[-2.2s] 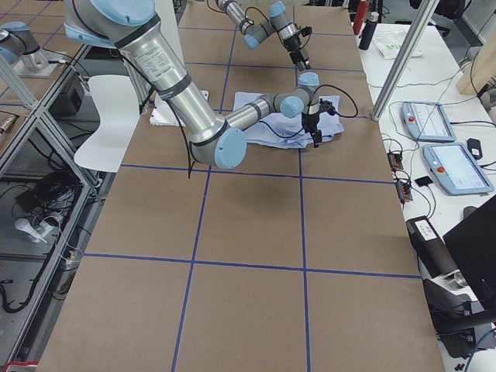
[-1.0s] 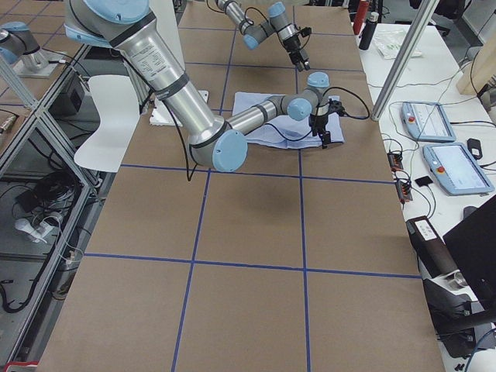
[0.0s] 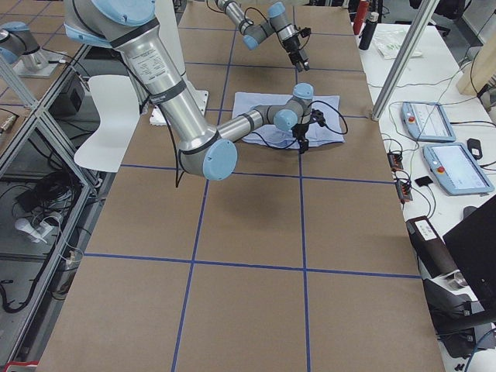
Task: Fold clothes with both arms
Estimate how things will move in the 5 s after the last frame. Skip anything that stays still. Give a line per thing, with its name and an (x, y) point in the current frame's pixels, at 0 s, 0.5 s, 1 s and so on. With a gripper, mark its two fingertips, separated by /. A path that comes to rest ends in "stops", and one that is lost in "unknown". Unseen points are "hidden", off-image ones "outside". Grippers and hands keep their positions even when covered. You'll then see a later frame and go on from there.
robot's left gripper: (301, 72)/(308, 71) (301, 73)/(307, 71) (301, 73)/(307, 72) (292, 73)/(299, 73) (256, 80)/(262, 80) (235, 89)/(243, 90) (234, 91)/(241, 93) (234, 93)/(240, 96) (234, 95)/(239, 98) stops
robot's right gripper: (295, 139)/(302, 152) (296, 143)/(302, 156) (297, 144)/(304, 157) (291, 142)/(297, 156) (278, 127)/(280, 143) (269, 114)/(269, 131) stops

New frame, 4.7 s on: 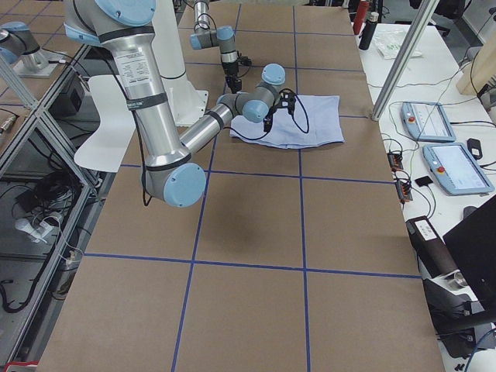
robot's right gripper: (266, 114)/(266, 131) (266, 114)/(266, 131) (266, 114)/(266, 131) (265, 115)/(265, 132) (265, 115)/(265, 132) (265, 115)/(265, 132) (265, 115)/(265, 132) (265, 115)/(265, 132) (265, 115)/(265, 132) (265, 115)/(264, 132) (259, 112)/(255, 128)

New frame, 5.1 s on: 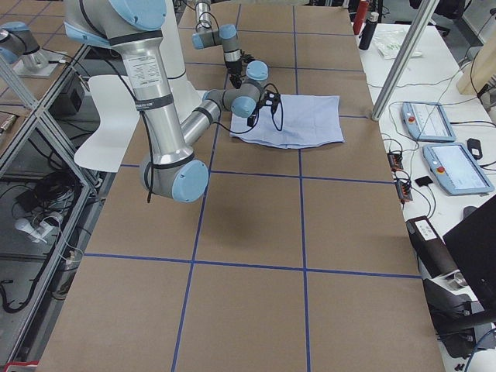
robot's right gripper: (257, 111)/(252, 126) (246, 113)/(238, 126) (237, 119)/(228, 131) (235, 122)/(227, 134) (235, 123)/(227, 135) (236, 123)/(228, 135) (237, 124)/(228, 135) (237, 125)/(228, 136) (237, 126)/(228, 137) (235, 129)/(230, 136) (234, 131)/(233, 131)

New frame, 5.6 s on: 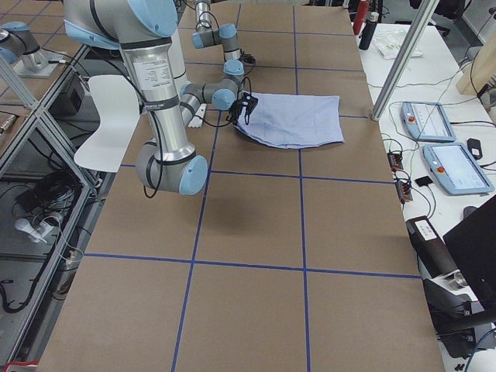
light blue shirt: (289, 119) (283, 117) (278, 115) (272, 112) (263, 110) (255, 108) (255, 106) (256, 104) (261, 104) (265, 104) (267, 104)
robot's left gripper: (240, 96)/(240, 96) (227, 91)/(228, 91) (219, 90)/(219, 91) (223, 82)/(223, 82) (216, 79)/(216, 79) (204, 66)/(204, 66) (211, 58)/(212, 58) (228, 53)/(229, 54) (244, 55)/(244, 55) (259, 61)/(259, 61) (276, 70)/(276, 70)
robot's right gripper: (235, 124)/(235, 125) (230, 124)/(230, 125) (221, 120)/(220, 121) (229, 112)/(228, 112) (220, 103)/(220, 103) (207, 93)/(206, 94) (214, 90)/(214, 90) (239, 83)/(238, 84) (255, 83)/(254, 84) (266, 88)/(265, 88) (277, 97)/(277, 98)

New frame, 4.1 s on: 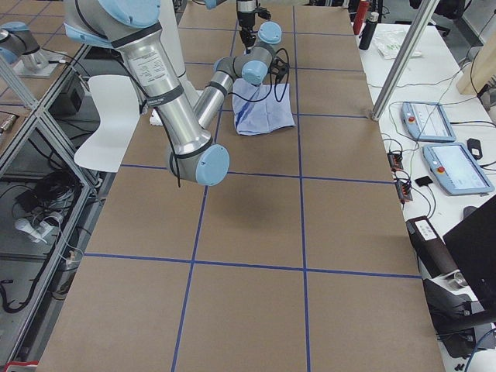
light blue shirt: (263, 104) (265, 104) (268, 104) (271, 105) (275, 105) (277, 106) stops
robot's left gripper: (248, 55)/(248, 55) (263, 64)/(263, 64) (279, 72)/(279, 72) (288, 79)/(288, 79) (294, 84)/(295, 84) (300, 85)/(300, 85) (302, 79)/(308, 82) (295, 75)/(304, 78) (280, 82)/(288, 86) (276, 84)/(284, 90) (276, 84)/(284, 89)
robot's right gripper: (258, 84)/(257, 85) (268, 89)/(268, 90) (280, 99)/(280, 100) (288, 107)/(287, 108) (290, 111)/(290, 111) (292, 113)/(292, 113) (299, 109)/(294, 116) (290, 99)/(281, 112) (273, 103)/(265, 115) (265, 112)/(257, 124) (266, 109)/(258, 122)

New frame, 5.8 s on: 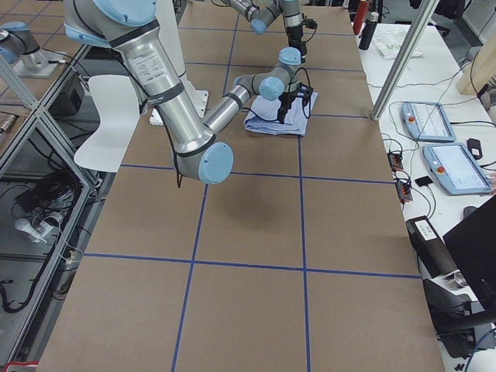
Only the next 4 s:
robot's left gripper: (295, 61)/(302, 64) (310, 34)/(313, 40) (311, 11)/(310, 19) outside/(299, 6) outside/(287, 5) outside outside outside outside/(271, 0)
robot's right gripper: (288, 109)/(281, 123) (303, 132)/(303, 148) (303, 175)/(309, 195) (290, 206)/(296, 229) (279, 217)/(283, 242) (275, 221)/(277, 246) (270, 224)/(271, 249) (267, 227)/(267, 253) (265, 230)/(265, 256)

